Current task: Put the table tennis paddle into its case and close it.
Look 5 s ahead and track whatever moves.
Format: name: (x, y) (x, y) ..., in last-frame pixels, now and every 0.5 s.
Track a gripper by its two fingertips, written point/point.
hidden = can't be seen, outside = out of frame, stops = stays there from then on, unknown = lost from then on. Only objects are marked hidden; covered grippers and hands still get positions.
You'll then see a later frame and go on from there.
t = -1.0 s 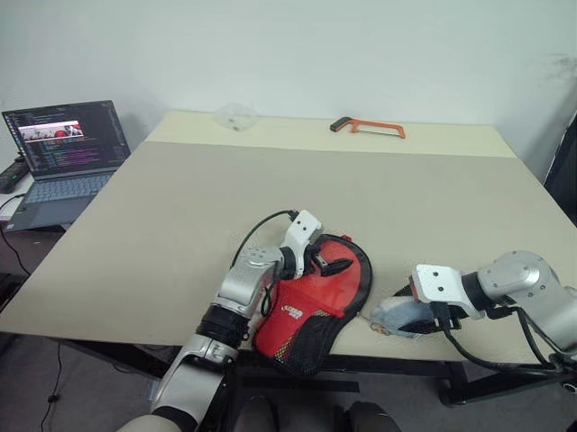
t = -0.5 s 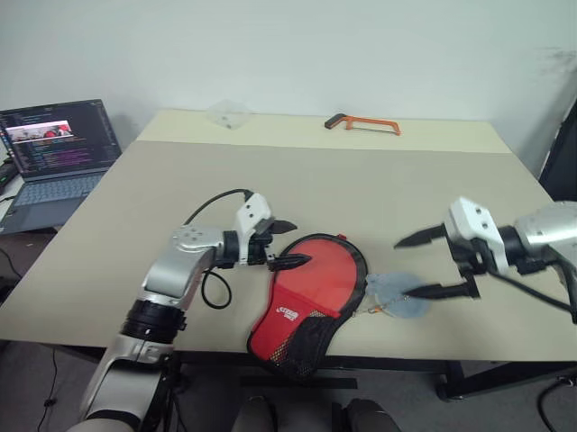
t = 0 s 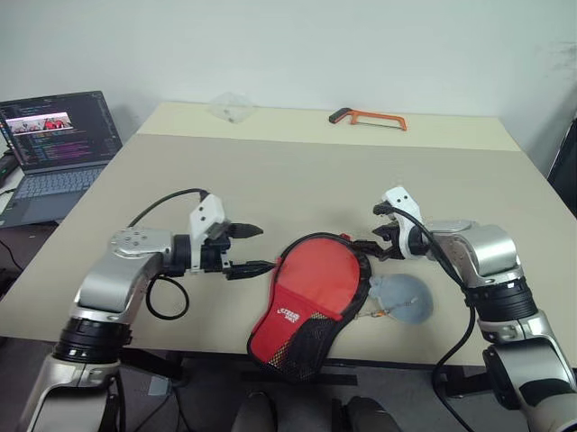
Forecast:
red and black paddle case: (311, 303) (305, 307) (317, 287) (316, 275) (307, 290) (312, 283) (313, 284) (313, 286) (313, 287) (318, 292) (328, 301)
blue-grey plush keychain: (402, 298) (398, 297) (398, 293) (398, 289) (394, 288) (399, 288) (402, 290) (400, 289) (402, 286) (408, 313) (416, 364)
left gripper: (276, 265)/(264, 231) (274, 262)/(261, 229) (279, 263)/(264, 231) (280, 260)/(265, 229) (287, 263)/(271, 231) (308, 269)/(295, 237) (329, 269)/(316, 239) (336, 271)/(323, 241) stops
right gripper: (350, 244)/(371, 231) (350, 262)/(357, 254) (357, 243)/(359, 234) (352, 247)/(347, 238) (338, 253)/(333, 244) (333, 234)/(331, 219) (373, 229)/(390, 203) (389, 298)/(406, 271) (390, 298)/(402, 276) (407, 323)/(409, 302) (430, 374)/(423, 351)

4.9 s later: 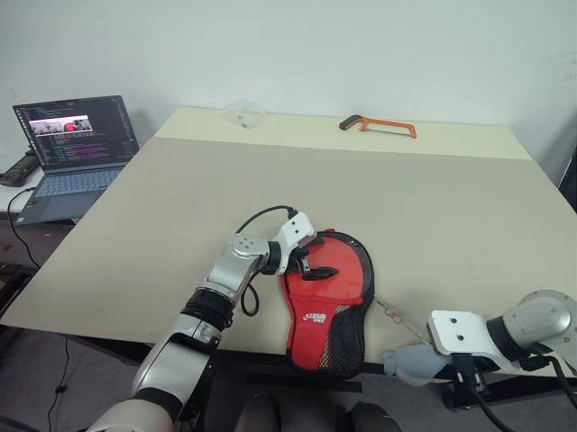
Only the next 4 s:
red and black paddle case: (329, 301) (325, 301) (319, 303) (324, 306) (322, 314) (317, 318) (316, 317) (316, 314) (316, 311)
blue-grey plush keychain: (417, 364) (411, 364) (404, 361) (407, 371) hidden (394, 423) (394, 385) (407, 358) (419, 331)
left gripper: (339, 271)/(325, 241) (339, 276)/(325, 246) (348, 279)/(333, 248) (354, 273)/(338, 246) (351, 276)/(333, 250) (346, 280)/(328, 254) (338, 281)/(322, 254) (325, 285)/(313, 255) (312, 289)/(303, 257)
right gripper: (431, 374)/(424, 351) (426, 374)/(418, 351) (419, 372)/(412, 349) (422, 382)/(412, 359) outside (402, 430)/(390, 413) (409, 401)/(394, 371) (422, 379)/(404, 339) (435, 356)/(414, 307)

